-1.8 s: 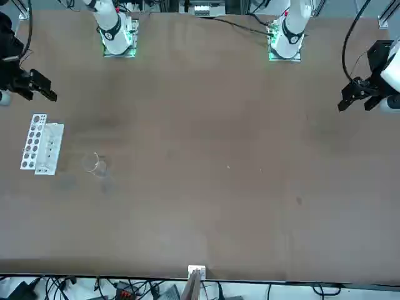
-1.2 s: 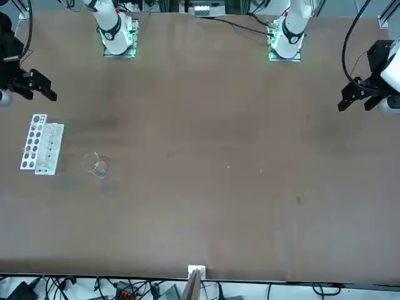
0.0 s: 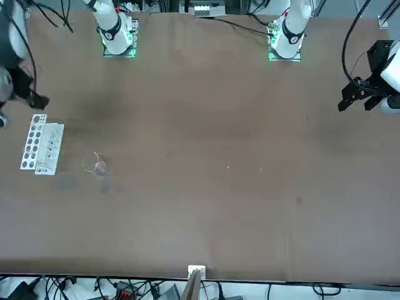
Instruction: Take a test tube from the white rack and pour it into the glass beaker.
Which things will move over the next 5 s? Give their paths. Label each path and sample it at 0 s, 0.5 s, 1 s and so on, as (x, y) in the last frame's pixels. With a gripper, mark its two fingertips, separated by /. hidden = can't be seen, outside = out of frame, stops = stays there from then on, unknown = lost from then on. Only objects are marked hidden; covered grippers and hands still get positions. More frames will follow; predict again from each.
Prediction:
left gripper: (45, 106)/(42, 99) (38, 129)/(36, 112) (38, 136)/(38, 118) (38, 141)/(39, 121) (34, 137)/(38, 116) (32, 137)/(37, 115) (31, 136)/(36, 116) (29, 135)/(34, 116) (29, 134)/(32, 119) (29, 132)/(32, 122) (27, 130)/(29, 121)

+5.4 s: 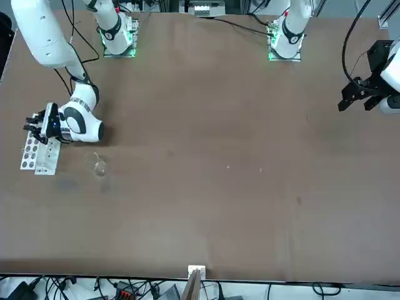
clear glass test tube: (37, 127) (31, 124) (20, 120) hidden hidden hidden (107, 139) (109, 145) (109, 147) (109, 150) (109, 151)
left gripper: (24, 127)/(27, 119) (18, 125)/(21, 117) (7, 120)/(8, 112) (5, 116)/(7, 107) (35, 122)/(37, 114) (72, 131)/(73, 124) (93, 141)/(92, 134) (100, 150)/(99, 142) (101, 152)/(100, 145) (102, 155)/(101, 147) (103, 157)/(101, 149)

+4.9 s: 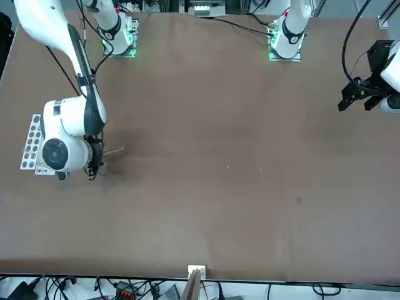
clear glass test tube: (109, 151) (109, 151) (109, 151) (108, 151) (106, 152) (105, 152) (104, 151) (102, 152) (100, 151) hidden hidden
left gripper: (103, 157)/(101, 149) (103, 157)/(101, 149) (103, 158)/(101, 150) (102, 159)/(100, 150) (101, 160)/(99, 151) (100, 160)/(99, 151) (99, 159)/(98, 151) (98, 159)/(96, 151) (95, 159)/(93, 151) (63, 147)/(61, 138) (30, 134)/(29, 126)

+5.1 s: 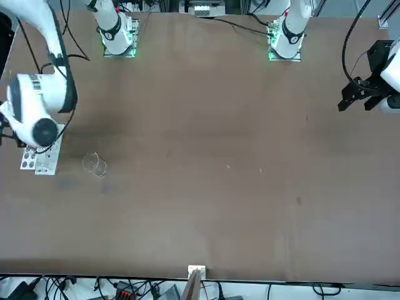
clear glass test tube: hidden hidden hidden (16, 116) (21, 117) (23, 116) (25, 118) (28, 120) (32, 123) (36, 126) (38, 127)
left gripper: (22, 131)/(21, 123) (7, 119)/(8, 110) (0, 114)/(3, 105) (2, 115)/(8, 107) (7, 114)/(12, 107) (8, 113)/(13, 106) (11, 116)/(15, 108) (14, 118)/(18, 111) (18, 121)/(22, 113) (23, 124)/(27, 116) (25, 127)/(30, 117)

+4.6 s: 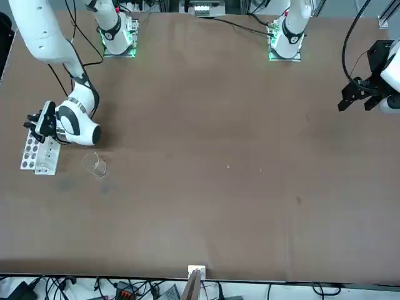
left gripper: (24, 124)/(28, 117) (26, 128)/(30, 117) (27, 131)/(33, 117) (25, 133)/(32, 115) (22, 137)/(30, 117) (22, 144)/(28, 123) (22, 150)/(26, 128) (23, 157)/(27, 135) (24, 164)/(29, 141) (22, 162)/(28, 140) (18, 159)/(27, 138)

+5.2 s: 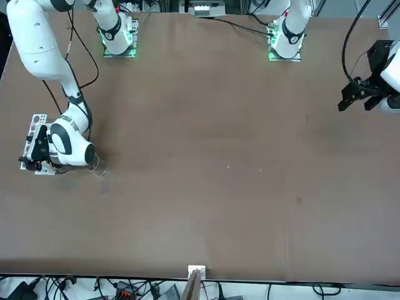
clear glass test tube: (36, 153) (36, 153) (36, 153) (36, 153) (34, 153) (26, 151) (12, 148) hidden hidden hidden hidden
left gripper: (19, 159)/(28, 138) (19, 157)/(25, 141) (20, 156)/(25, 144) (21, 156)/(24, 148) (20, 155)/(24, 147) (12, 152)/(15, 144) (0, 149)/(1, 140) (0, 141)/(0, 133) (23, 134)/(24, 125) (53, 135)/(54, 127) (69, 142)/(69, 134)

